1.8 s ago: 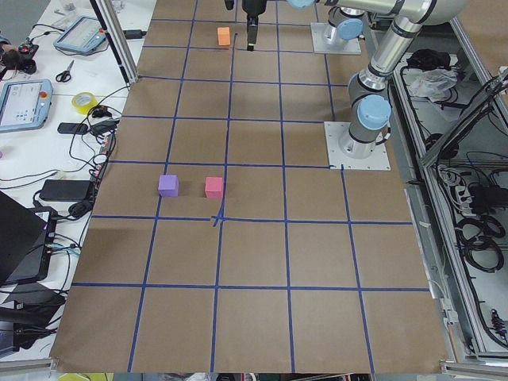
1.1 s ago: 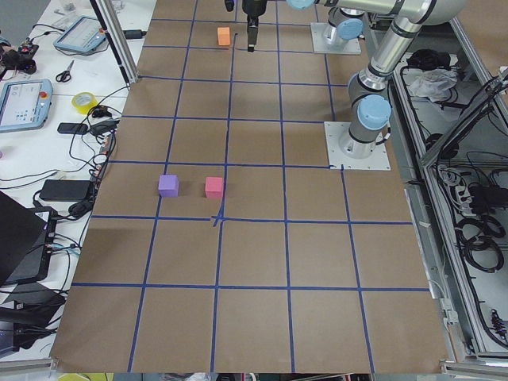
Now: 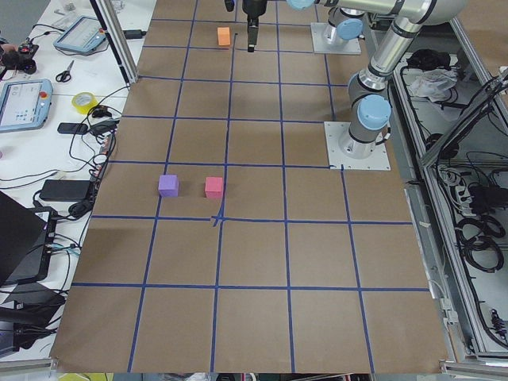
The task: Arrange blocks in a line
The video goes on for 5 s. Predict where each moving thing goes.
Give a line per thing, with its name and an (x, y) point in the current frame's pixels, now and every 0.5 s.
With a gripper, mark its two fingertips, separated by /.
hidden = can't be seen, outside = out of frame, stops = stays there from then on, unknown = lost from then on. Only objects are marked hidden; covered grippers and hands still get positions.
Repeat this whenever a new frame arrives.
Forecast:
robot's right gripper: outside outside outside (232, 3)/outside (225, 22)/(224, 12) (224, 32)/(222, 22) (223, 38)/(221, 28) (221, 41)/(219, 31) (222, 43)/(221, 35) (219, 38)/(218, 32) (213, 41)/(214, 34)

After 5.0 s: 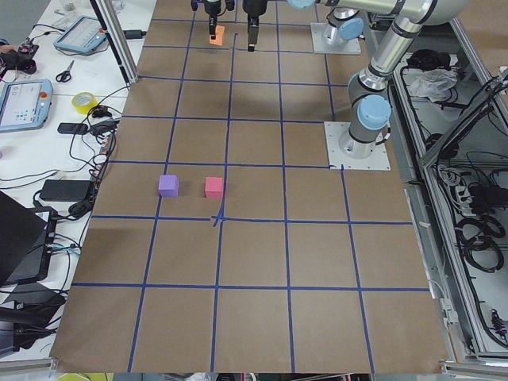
orange cube: (217, 35) (215, 55) (214, 69) (214, 75) (214, 81) stops
robot's left gripper: (250, 52)/(250, 36) (250, 52)/(250, 36) (250, 52)/(250, 36) (250, 52)/(250, 36) (250, 52)/(250, 36) (249, 53)/(249, 37) (247, 56)/(247, 40) (230, 68)/(231, 53) (209, 80)/(212, 65) (199, 81)/(202, 67) (203, 84)/(205, 71)
robot's right gripper: (213, 40)/(214, 34) (212, 63)/(213, 56) (210, 78)/(210, 71) (211, 87)/(210, 80) (211, 89)/(210, 79) (214, 73)/(214, 61) (224, 34)/(224, 24) (240, 7)/outside (245, 7)/outside (244, 4)/outside (240, 1)/outside

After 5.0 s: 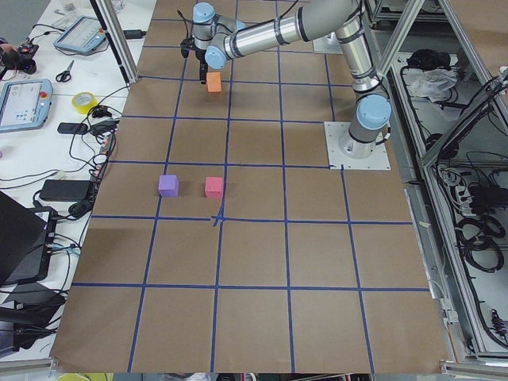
orange cube: (214, 82) (214, 82) (214, 82) (214, 81) (212, 84) (203, 108) (194, 133) (185, 157) (181, 177) (183, 178) (185, 180)
robot's left gripper: (203, 85)/(205, 71) (205, 86)/(206, 73) (211, 90)/(212, 77) (213, 90)/(214, 79) (212, 85)/(213, 78) (201, 89)/(204, 82) (192, 120)/(193, 112) (183, 165)/(184, 155) (179, 184)/(180, 173) (182, 186)/(183, 175) (183, 186)/(185, 175)

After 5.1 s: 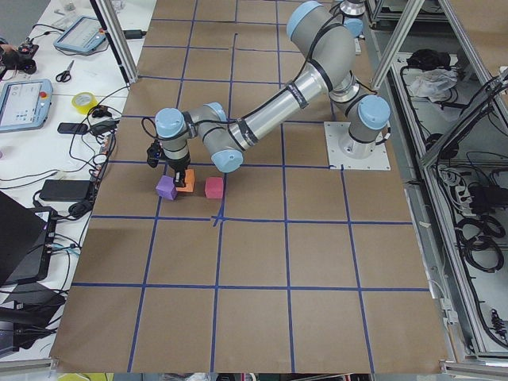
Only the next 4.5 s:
robot's left gripper: (183, 186)/(185, 176) (188, 189)/(190, 179) (189, 191)/(191, 180) (189, 191)/(191, 181) (189, 194)/(192, 176) (192, 184)/(195, 164) (206, 150)/(209, 129) (216, 136)/(218, 116) (216, 111)/(215, 92) (228, 75)/(224, 60)

